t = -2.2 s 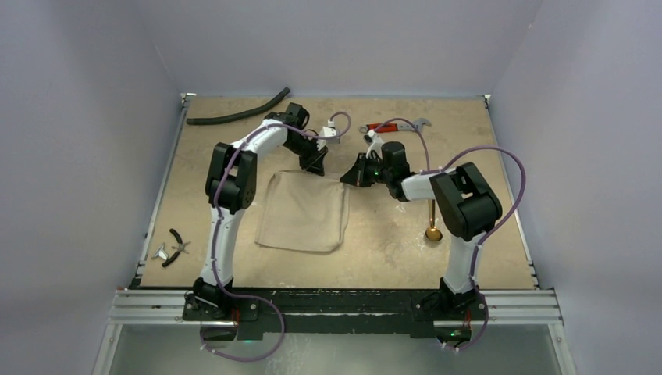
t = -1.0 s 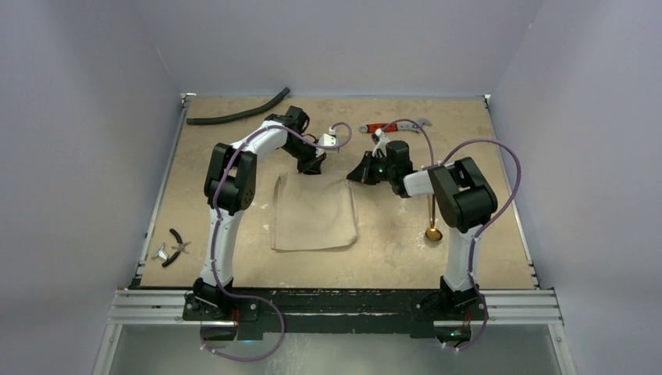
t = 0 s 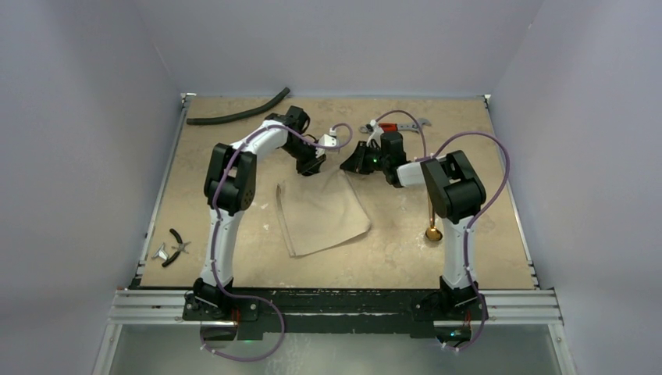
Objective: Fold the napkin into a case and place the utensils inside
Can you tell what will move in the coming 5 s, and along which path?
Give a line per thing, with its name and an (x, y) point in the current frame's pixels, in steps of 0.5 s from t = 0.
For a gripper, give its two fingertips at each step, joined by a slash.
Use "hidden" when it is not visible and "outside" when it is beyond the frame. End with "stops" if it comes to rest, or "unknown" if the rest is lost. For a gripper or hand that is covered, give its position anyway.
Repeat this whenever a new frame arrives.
left gripper: (319, 173)/(310, 175) (310, 159)/(304, 158) (322, 168)/(315, 168) (323, 172)/(317, 172) (316, 175)/(309, 176) (303, 181)/(297, 181) (288, 188)/(282, 187) (284, 185)/(278, 185) (280, 183)/(274, 183) (282, 182)/(276, 183) (290, 182)/(283, 183)
right gripper: (340, 166)/(342, 169) (338, 160)/(342, 164) (341, 176)/(345, 179) (342, 182)/(345, 185) (340, 176)/(343, 179) (335, 168)/(338, 171) (332, 163)/(335, 166) (333, 163)/(336, 166) (335, 164)/(338, 167) (338, 175)/(341, 179) (344, 197)/(346, 200)

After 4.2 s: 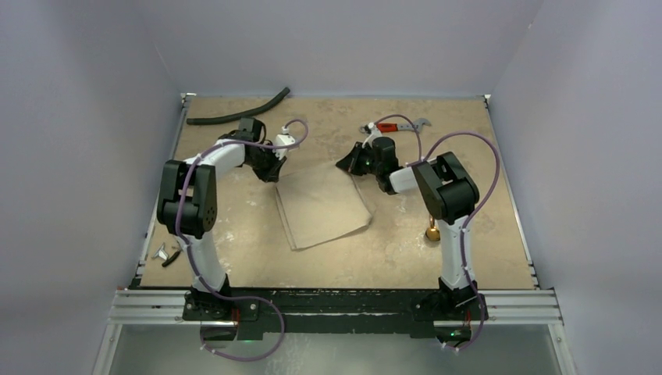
left gripper: (278, 181)/(272, 182) (286, 182)/(279, 183) (294, 183)/(287, 183) (300, 183)/(293, 183) (301, 181)/(293, 182) (299, 180)/(291, 181) (293, 179)/(286, 181) (281, 175)/(275, 177) (271, 153)/(264, 156) (273, 163)/(264, 168) (281, 188)/(269, 193)
right gripper: (335, 164)/(338, 167) (341, 185)/(343, 188) (346, 207)/(348, 210) (350, 223)/(352, 226) (346, 213)/(348, 216) (344, 209)/(346, 212) (345, 218)/(347, 221) (346, 220)/(349, 223) (343, 185)/(351, 190) (355, 146)/(363, 157) (373, 109)/(378, 126)

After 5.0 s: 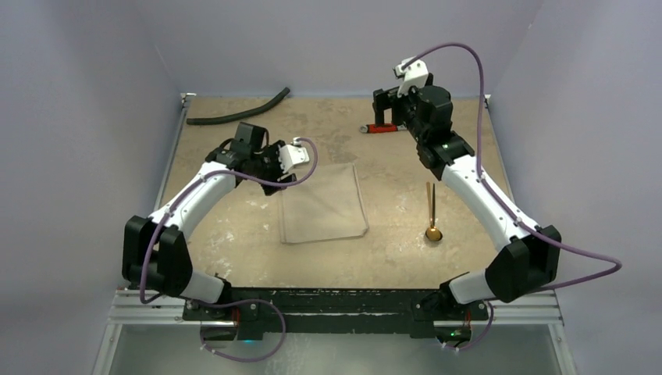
left gripper: (281, 190)/(269, 195) (286, 211)/(273, 213) (291, 231)/(278, 232) (293, 247)/(280, 245) (286, 240)/(273, 239) (279, 233)/(265, 233) (275, 229)/(262, 229) (277, 231)/(265, 228) (276, 219)/(268, 218) (274, 214)/(267, 213) (274, 211)/(268, 210)
right gripper: (374, 107)/(379, 124) (364, 157)/(371, 170) (354, 207)/(364, 215) (345, 248)/(357, 251) (339, 245)/(353, 250) (334, 242)/(349, 249) (330, 240)/(346, 247) (329, 237)/(345, 246) (330, 226)/(342, 236) (333, 220)/(341, 226) (334, 226)/(338, 229)

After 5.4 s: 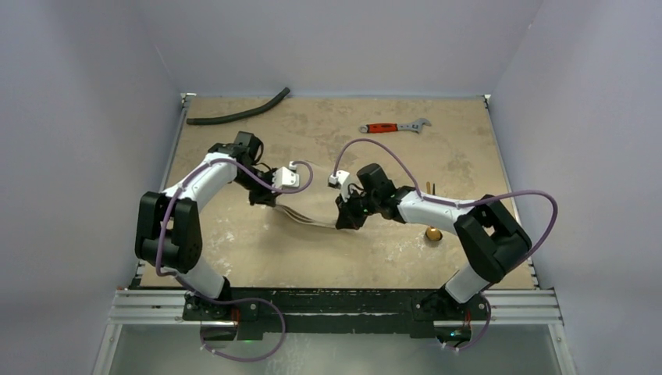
beige cloth napkin: (317, 193) (318, 192) (319, 192) (320, 191) (322, 191) (329, 191) (330, 189) stops
left gripper: (275, 205)/(270, 204) (295, 191)/(289, 190) (316, 176)/(309, 176) (328, 171)/(321, 171) (326, 173)/(318, 173) (323, 175)/(316, 175) (322, 175)/(315, 175) (321, 170)/(313, 170) (315, 168)/(307, 168) (311, 193)/(305, 195) (321, 181)/(314, 181)
right gripper: (336, 226)/(340, 228) (338, 223)/(342, 225) (340, 220)/(344, 222) (342, 218)/(345, 220) (344, 214)/(347, 216) (351, 214)/(354, 216) (353, 206)/(356, 209) (354, 202)/(357, 204) (354, 202)/(362, 205) (351, 195)/(369, 199) (360, 179)/(370, 182)

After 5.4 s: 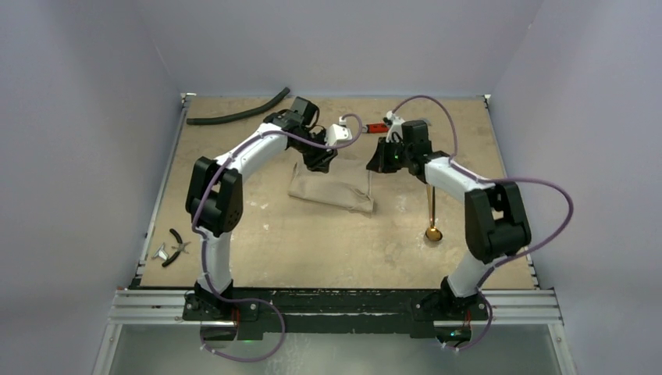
left gripper: (328, 172)/(321, 171) (336, 175)/(329, 175) (342, 178)/(335, 178) (342, 179)/(335, 179) (348, 168)/(340, 169) (352, 167)/(343, 168) (351, 168)/(343, 169) (351, 169)/(342, 170) (350, 171)/(341, 172) (348, 174)/(340, 174) (337, 174)/(328, 174)
right gripper: (366, 167)/(370, 170) (362, 184)/(366, 187) (359, 197)/(364, 200) (362, 192)/(367, 196) (359, 190)/(364, 194) (367, 181)/(376, 187) (370, 202)/(379, 206) (368, 201)/(375, 204) (365, 193)/(369, 197) (369, 189)/(372, 193) (373, 173)/(377, 177)

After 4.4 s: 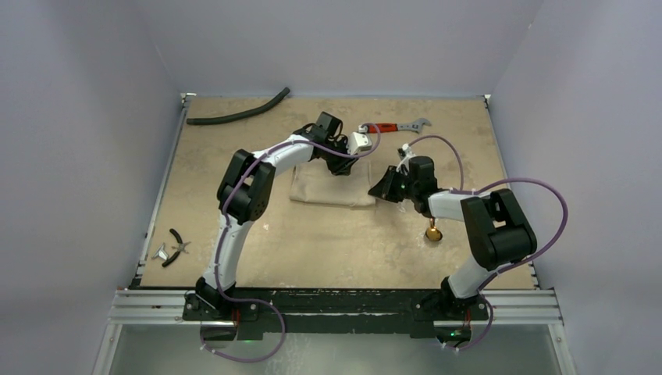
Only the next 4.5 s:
beige cloth napkin: (332, 182) (333, 182) (333, 182) (333, 183) (335, 189) (336, 196) (337, 202) (339, 209) stops
left gripper: (350, 174)/(341, 174) (339, 174)/(330, 174) (326, 176)/(317, 176) (303, 188)/(295, 187) (313, 180)/(306, 180) (324, 171)/(317, 172) (334, 168)/(326, 170) (337, 197)/(330, 197) (330, 212)/(324, 211) (313, 227)/(305, 227)
right gripper: (368, 192)/(371, 195) (373, 175)/(376, 179) (374, 161)/(378, 166) (358, 165)/(361, 168) (353, 173)/(356, 176) (348, 181)/(351, 184) (346, 188)/(349, 191) (360, 194)/(363, 197) (358, 201)/(361, 204) (338, 221)/(341, 224)

